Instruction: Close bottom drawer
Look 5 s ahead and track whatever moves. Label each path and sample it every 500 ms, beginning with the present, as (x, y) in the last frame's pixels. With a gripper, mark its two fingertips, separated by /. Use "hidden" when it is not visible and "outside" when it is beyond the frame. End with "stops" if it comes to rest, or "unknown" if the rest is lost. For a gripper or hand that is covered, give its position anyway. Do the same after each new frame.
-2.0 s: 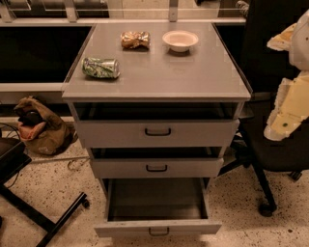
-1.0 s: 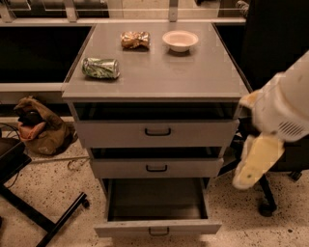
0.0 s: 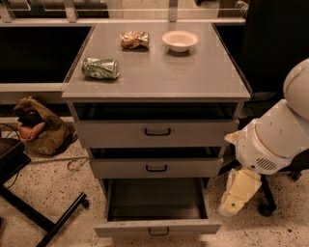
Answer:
robot gripper: (225, 138)/(225, 213) (214, 155)/(211, 222) (206, 165)/(205, 228) (201, 176)/(200, 235) (193, 196)/(189, 245) (190, 206)/(188, 245) (192, 211)/(190, 245) (195, 217)/(192, 245) (194, 222)/(190, 245) (187, 229)/(183, 245) (183, 236)/(179, 245)

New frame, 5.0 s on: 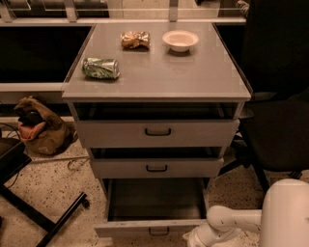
gray drawer with black handle: (157, 206) (157, 206) (157, 206) (157, 200) (157, 196) (157, 193) (156, 191) (156, 190) (156, 188) stops
robot gripper: (183, 236)/(179, 245) (180, 235)/(176, 245) (170, 233)/(167, 245) (167, 227)/(165, 245) (166, 221)/(163, 245) (166, 216)/(162, 243) (166, 211)/(160, 241) (166, 210)/(160, 241) (167, 206)/(161, 238) (168, 204)/(161, 235) (168, 204)/(162, 233)

